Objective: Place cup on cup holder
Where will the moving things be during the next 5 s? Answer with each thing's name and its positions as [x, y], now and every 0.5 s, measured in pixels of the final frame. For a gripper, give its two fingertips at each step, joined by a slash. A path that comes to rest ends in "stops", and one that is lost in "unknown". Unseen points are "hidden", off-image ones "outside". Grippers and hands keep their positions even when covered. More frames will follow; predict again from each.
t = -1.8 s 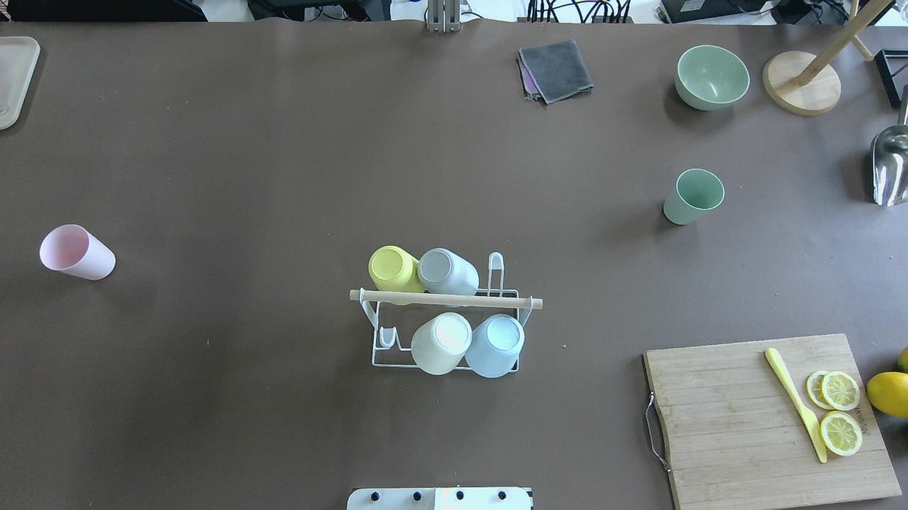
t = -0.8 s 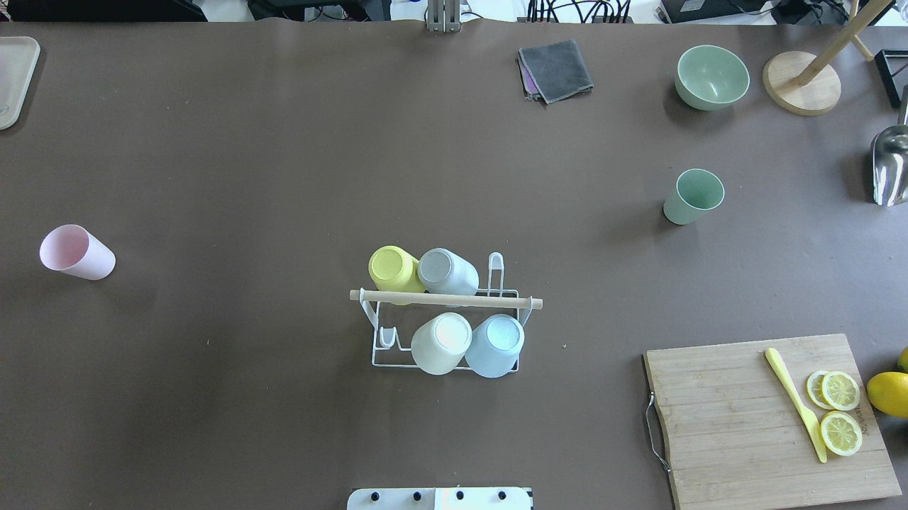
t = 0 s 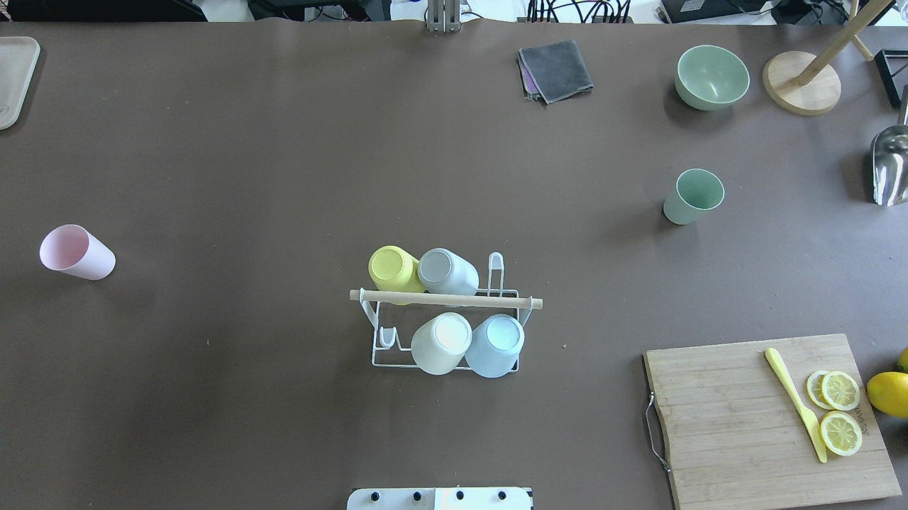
robot's left gripper: outside outside outside outside outside outside outside outside outside outside/[30, 129] [9, 143]/[59, 161]
robot's right gripper: outside outside outside outside outside outside [872, 222]/outside [748, 206]/[794, 177] [679, 170]/[721, 138] [648, 150]/[678, 111] [634, 184]/[653, 141]

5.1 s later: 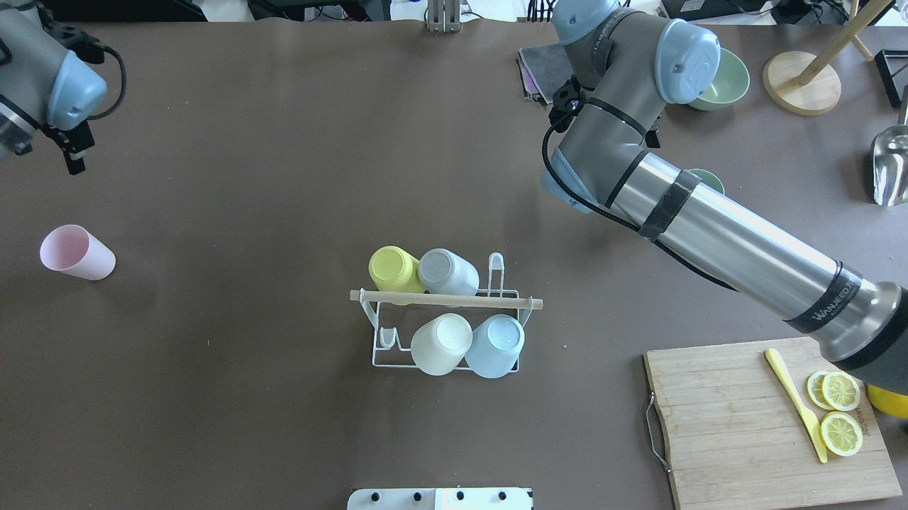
green cup: [694, 197] [694, 197] [694, 197] [694, 197] [694, 197] [698, 200] [703, 201] [709, 202] [714, 204] [721, 206] [742, 202]
robot's left gripper: [24, 157]/[73, 175] [53, 207]/[99, 226] [48, 223]/[89, 244] [51, 225]/[92, 245] [53, 223]/[96, 242] [55, 229]/[100, 245] [65, 238]/[109, 254] [68, 248]/[111, 264] [66, 254]/[109, 271] stops
robot's right gripper: [633, 189]/[651, 146] [635, 212]/[644, 169] [646, 213]/[649, 169] [660, 221]/[661, 177] [674, 230]/[671, 186] [688, 232]/[682, 189] [694, 232]/[688, 189] [708, 227]/[702, 184] [713, 228]/[707, 184] [718, 230]/[711, 187] [727, 221]/[721, 190]

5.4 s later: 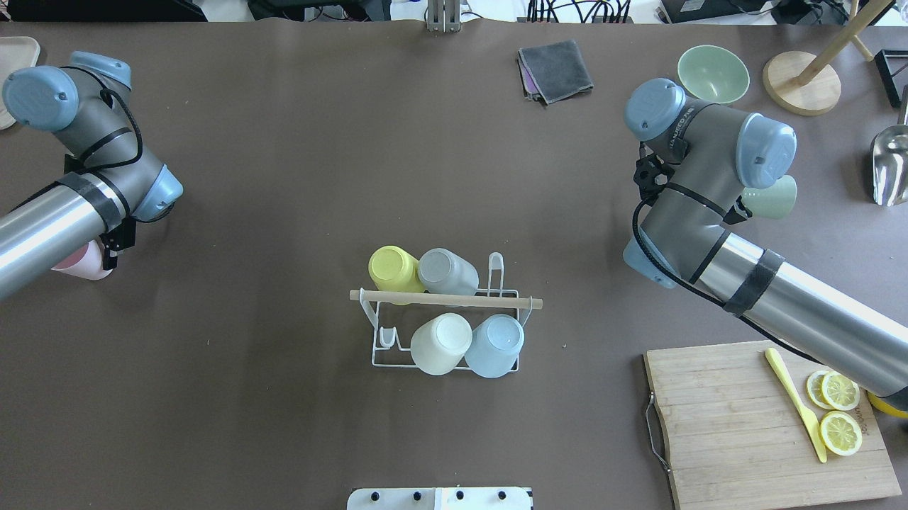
pink cup: [78, 252] [71, 248] [55, 225] [40, 196] [52, 182] [122, 127] [178, 91] [178, 117] [201, 159] [295, 239] [348, 295]
green cup: [763, 197] [807, 176] hidden hidden [867, 172] [823, 169] [783, 166] [753, 165] [710, 161] [654, 153] [562, 179]
robot's left gripper: [66, 256]/[108, 271] [67, 258]/[100, 269] [44, 233]/[77, 246] [28, 192]/[64, 211] [47, 161]/[81, 185] [122, 89]/[153, 118] [174, 71]/[206, 97] [171, 113]/[192, 138] [235, 157]/[249, 189] [314, 226]/[335, 263] [353, 273]/[380, 315]
robot's right gripper: [743, 213]/[736, 182] [776, 197]/[771, 164] [818, 182]/[814, 147] [828, 188]/[818, 152] [849, 181]/[831, 146] [814, 181]/[792, 148] [768, 183]/[757, 147] [722, 172]/[718, 137] [685, 171]/[674, 131] [656, 156]/[649, 109] [532, 196]/[537, 148]

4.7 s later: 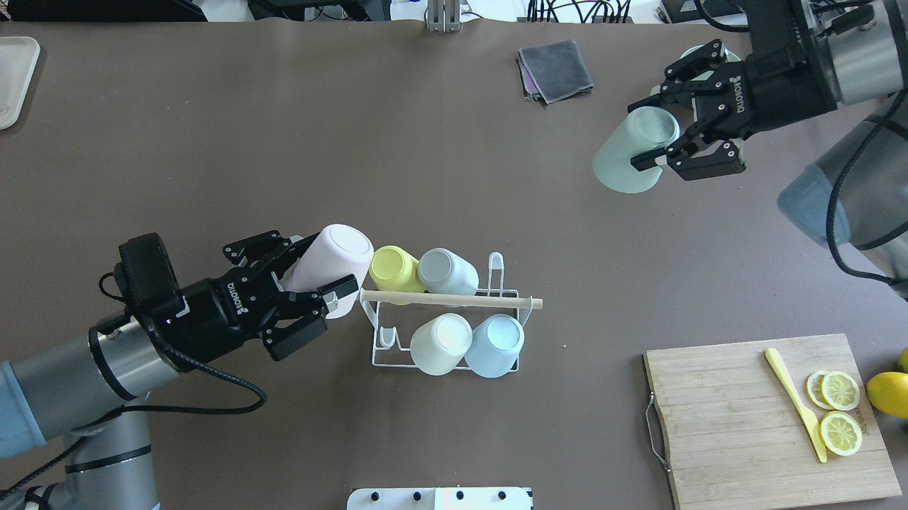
pink cup: [328, 269] [358, 301] [381, 297] [379, 295] [380, 297] [387, 309] [390, 314] [392, 319] [391, 329] [388, 342] [387, 347]
green cup: [636, 150] [535, 192] [504, 220] [491, 243] [493, 248] [495, 251] [497, 258] [499, 265] stops
robot's left gripper: [328, 242]/[353, 282] [368, 279]/[396, 321] [379, 269]/[410, 308] [375, 267]/[407, 304] [376, 271]/[407, 308] [383, 284]/[414, 320] [387, 291]/[417, 328] [387, 295]/[418, 332] [386, 298]/[416, 336] [370, 296]/[411, 349] [367, 278]/[409, 330]
robot's right gripper: [626, 162]/[623, 115] [502, 211]/[509, 164] [487, 233]/[494, 188] [474, 255]/[482, 211] [476, 263]/[482, 219] [479, 264]/[484, 219] [479, 265]/[484, 220] [481, 275]/[488, 212] [481, 276]/[488, 212] [479, 277]/[487, 214] [486, 285]/[498, 219]

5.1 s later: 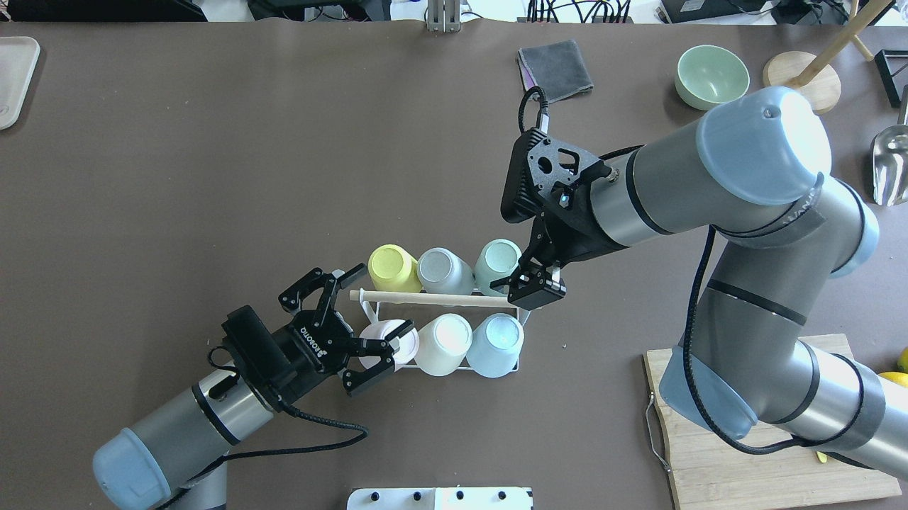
robot's left gripper: [364, 265]/[408, 317] [335, 171]/[384, 220] [294, 104]/[337, 154] [266, 141]/[303, 184] [205, 185]/[245, 217] [60, 213]/[112, 233] outside outside outside outside outside
robot's right gripper: [492, 285]/[506, 219] [587, 234]/[610, 177] [744, 202]/[781, 159] [906, 193]/outside outside outside outside outside outside outside outside

